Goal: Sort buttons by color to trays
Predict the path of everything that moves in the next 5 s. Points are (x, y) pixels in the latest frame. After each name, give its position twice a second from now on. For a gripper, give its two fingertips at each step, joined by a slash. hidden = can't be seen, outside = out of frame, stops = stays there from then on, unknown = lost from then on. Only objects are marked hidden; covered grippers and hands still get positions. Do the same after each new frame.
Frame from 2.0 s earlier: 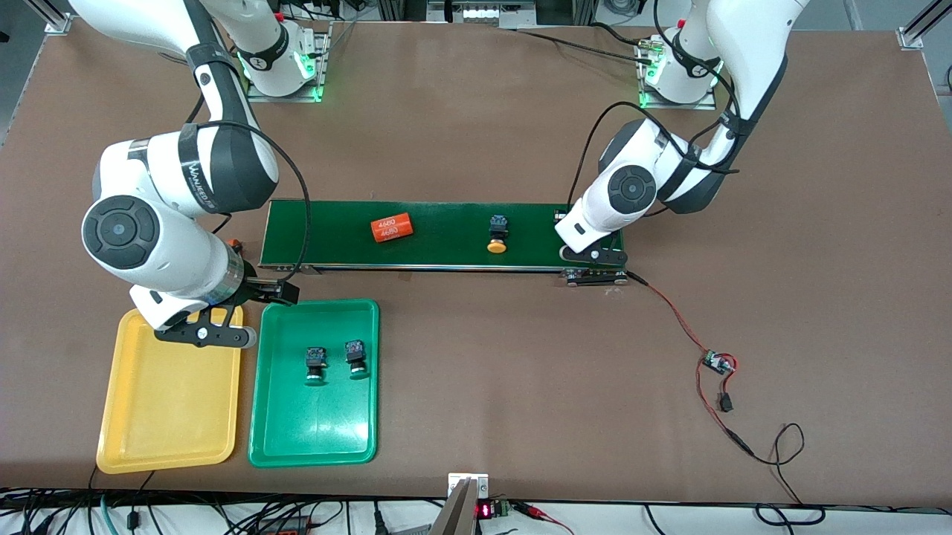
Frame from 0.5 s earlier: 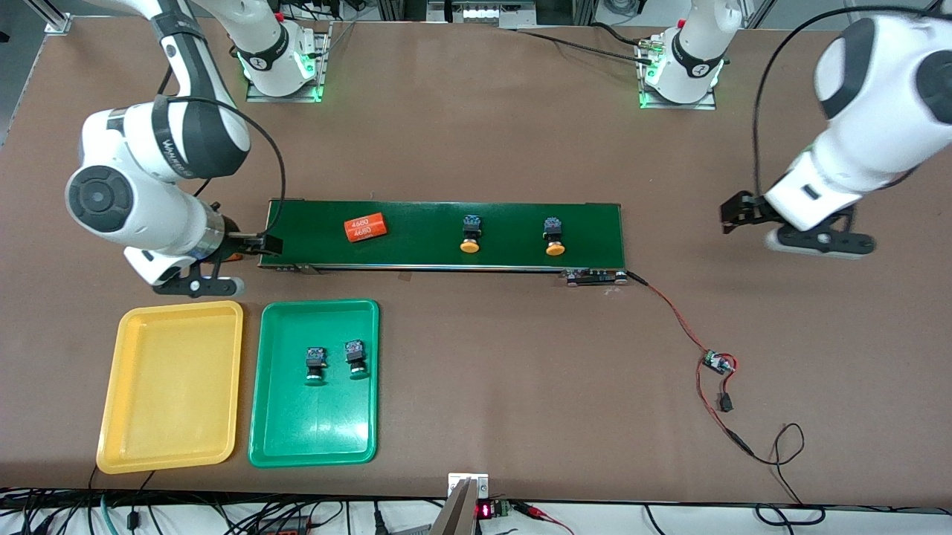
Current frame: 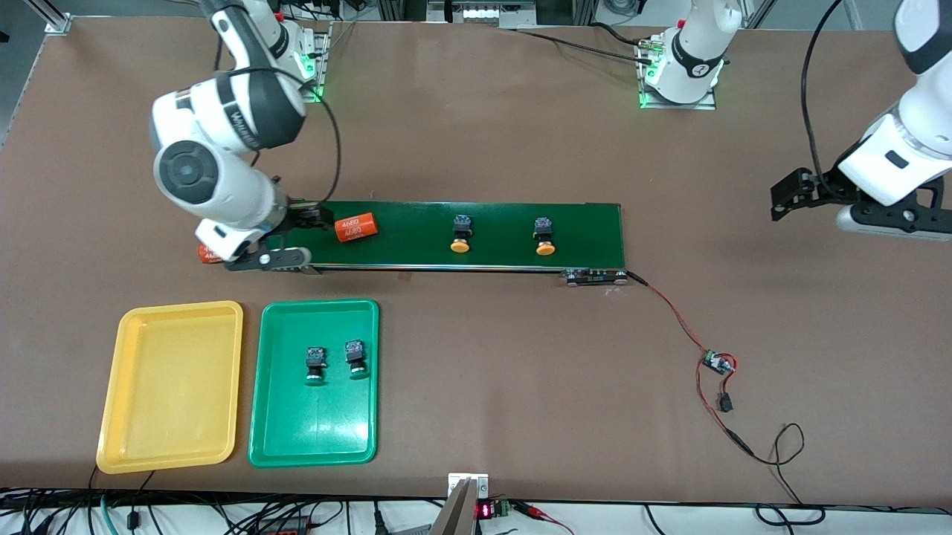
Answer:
orange cylinder: (355, 227) (347, 227) (338, 227) (328, 226) (319, 226) (311, 226) (302, 226) (294, 226) (287, 231) (280, 234) (272, 236)
yellow push button: (461, 233) (452, 233) (444, 233) (434, 233) (425, 233) (416, 233) (408, 233) (398, 234) (312, 281) (241, 315) (197, 331)
yellow push button: (544, 236) (534, 236) (526, 236) (517, 236) (508, 236) (500, 235) (491, 235) (482, 235) (474, 235) (465, 235) (456, 235)
robot's left gripper: (775, 217)/(834, 223) (790, 196)/(849, 201) (796, 192)/(857, 196) (795, 187)/(855, 191) (792, 183)/(852, 188) stops
robot's right gripper: (276, 230)/(322, 227) (321, 222)/(365, 219) (366, 213)/(408, 215) (397, 216)/(437, 220) (405, 217)/(445, 220) (400, 222)/(439, 225) (394, 229)/(428, 232) (398, 236)/(415, 238) (341, 281)/(359, 285) (242, 316)/(261, 316) (195, 336)/(215, 332)

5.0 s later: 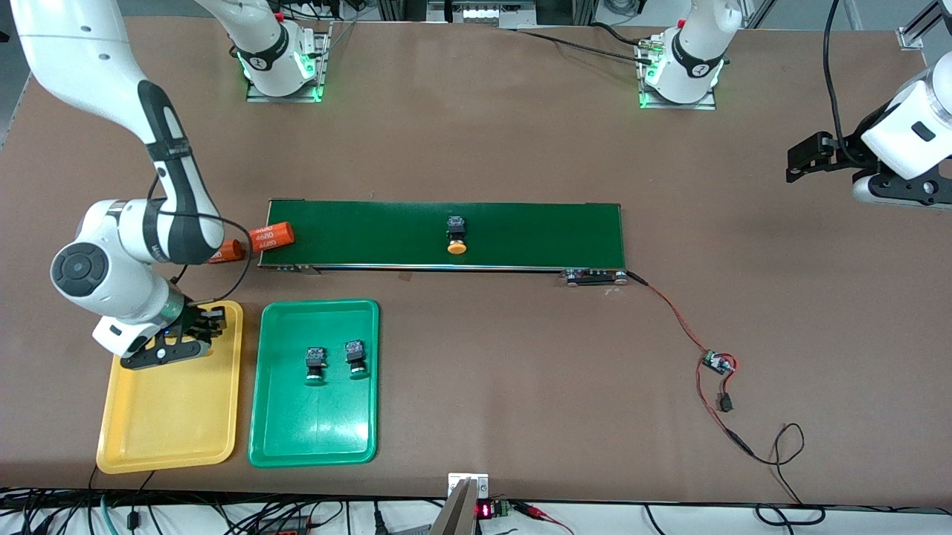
orange cylinder: (272, 236) (261, 238) (240, 256) (231, 279) stops
yellow push button: (196, 330) (202, 344) (204, 351) stops
yellow push button: (457, 235) (448, 235) (440, 235) (431, 235) (423, 235) (414, 235) (406, 235) (397, 235) (388, 235) (383, 235) (360, 249)
robot's left gripper: (789, 177)/(850, 183) (798, 178)/(860, 183) (791, 178)/(854, 184) (782, 188)/(844, 194) (770, 195)/(832, 203) stops
robot's right gripper: (196, 335)/(216, 331) (199, 348)/(217, 343) (194, 356)/(214, 350) (177, 351)/(219, 340) (198, 311)/(244, 302) (260, 271)/(305, 264) (322, 244)/(366, 239) (365, 231)/(407, 230) (365, 225)/(405, 224) (365, 225)/(398, 225) (369, 234)/(387, 234)

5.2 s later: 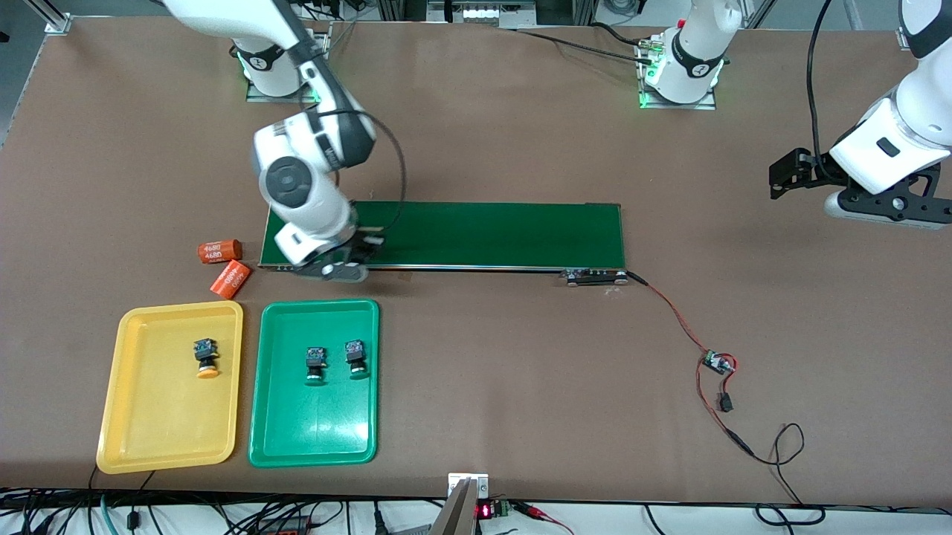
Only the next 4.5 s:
yellow push button: (351, 256) (241, 307) (182, 332) (163, 350) (161, 358) stops
robot's right gripper: (352, 252)/(370, 254) (246, 298)/(265, 300) (183, 328)/(203, 325) (151, 343)/(170, 337) (159, 356)/(177, 349) (147, 362)/(172, 350) (131, 352)/(173, 334) (159, 272)/(210, 261) (100, 211)/(160, 206) (31, 181)/(93, 184)

